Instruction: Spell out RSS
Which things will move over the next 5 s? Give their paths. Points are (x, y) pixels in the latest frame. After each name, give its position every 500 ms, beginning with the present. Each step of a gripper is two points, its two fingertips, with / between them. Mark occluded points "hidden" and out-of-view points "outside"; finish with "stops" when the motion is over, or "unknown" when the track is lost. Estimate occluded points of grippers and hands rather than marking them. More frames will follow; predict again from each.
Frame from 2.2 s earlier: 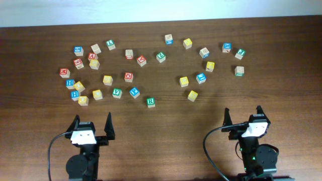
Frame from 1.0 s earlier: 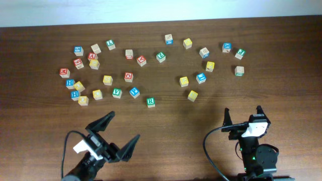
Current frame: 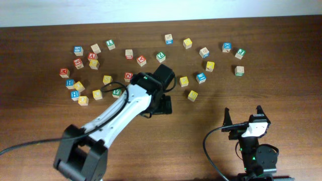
robot's left gripper: (140, 112)/(164, 110) (143, 103)/(157, 101) (148, 104)/(153, 103) (142, 117)/(146, 117) (142, 118)/(147, 118) (140, 116)/(145, 115) (136, 117)/(151, 115) (88, 73)/(111, 65) (89, 63)/(113, 67) (98, 75)/(114, 79) (104, 80)/(111, 81)

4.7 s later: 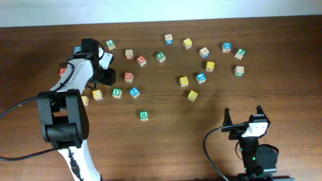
yellow S letter block: hidden hidden (110, 70) (164, 118) hidden hidden hidden hidden hidden (166, 115) (166, 115)
robot's left gripper: (101, 79)/(113, 81) (104, 80)/(110, 81) (105, 69)/(111, 69) (160, 117)/(165, 117) (160, 116)/(166, 115) (161, 114)/(167, 114) (162, 116)/(168, 115) (162, 114)/(168, 114) (130, 91)/(152, 86) (73, 112)/(96, 95) (73, 113)/(97, 96)
robot's right gripper: (227, 109)/(253, 107) (227, 109)/(253, 107) (227, 109)/(253, 107) (227, 109)/(253, 107) (227, 109)/(253, 107) (227, 109)/(253, 107) (227, 109)/(253, 107) (227, 109)/(253, 107) (227, 109)/(253, 107) (227, 109)/(253, 107) (206, 124)/(224, 107)

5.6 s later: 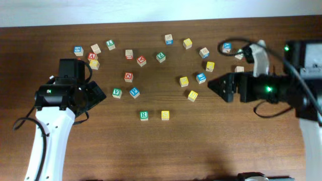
yellow S letter block: (193, 96) (193, 96) (194, 98) (194, 106) (180, 118) hidden hidden (182, 110) (194, 112) (199, 113) (198, 113)
robot's right gripper: (210, 86)/(230, 83) (183, 87)/(202, 94) (189, 96)/(196, 98) (180, 111)/(185, 110) (182, 118)/(190, 117) (162, 132)/(180, 119) (169, 129)/(179, 123) (181, 114)/(184, 113) (198, 114)/(201, 116) (196, 113)/(211, 113) (194, 113)/(202, 113)

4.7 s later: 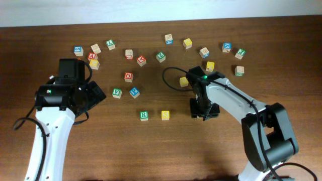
yellow S letter block: (199, 114) (198, 113) (183, 114) (186, 112) hidden hidden (187, 115) (188, 115) (187, 115) (185, 114) (184, 113)
robot's right gripper: (196, 116)/(208, 116) (195, 114)/(201, 113) (182, 111)/(185, 112) (196, 106)/(206, 109) (180, 109)/(192, 118) (180, 112)/(187, 116) (175, 113)/(191, 117) (182, 111)/(192, 118) (185, 112)/(190, 115) (181, 114)/(187, 113) (179, 114)/(185, 114)

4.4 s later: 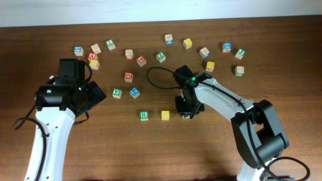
robot's right gripper: (182, 113)/(187, 113) (179, 114)/(185, 114) (178, 112)/(183, 111) (178, 113)/(184, 112) (176, 111)/(186, 111) (193, 98)/(205, 99) (163, 109)/(175, 108) (160, 114)/(170, 114) (161, 116)/(168, 116) (168, 115)/(171, 115) (170, 113)/(173, 113)

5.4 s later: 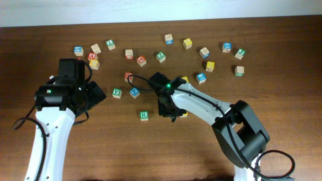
green R letter block: (144, 116) (144, 116) (144, 116) (144, 116) (144, 116) (144, 116) (144, 116) (149, 115) (158, 114) stops
robot's left gripper: (74, 113)/(97, 96) (74, 113)/(97, 96) (74, 113)/(97, 96) (96, 106)/(118, 92) (135, 117)/(152, 115) (137, 115)/(149, 114) (138, 117)/(148, 116) (145, 117)/(150, 117) (157, 115)/(162, 114) (152, 114)/(160, 113) (130, 95)/(140, 93)
robot's right gripper: (169, 113)/(175, 112) (168, 112)/(176, 111) (196, 100)/(216, 105) (216, 100)/(239, 107) (217, 100)/(241, 106) (217, 100)/(241, 106) (217, 100)/(241, 106) (217, 100)/(241, 106) (217, 100)/(241, 106) (217, 100)/(241, 106) (215, 88)/(238, 95)

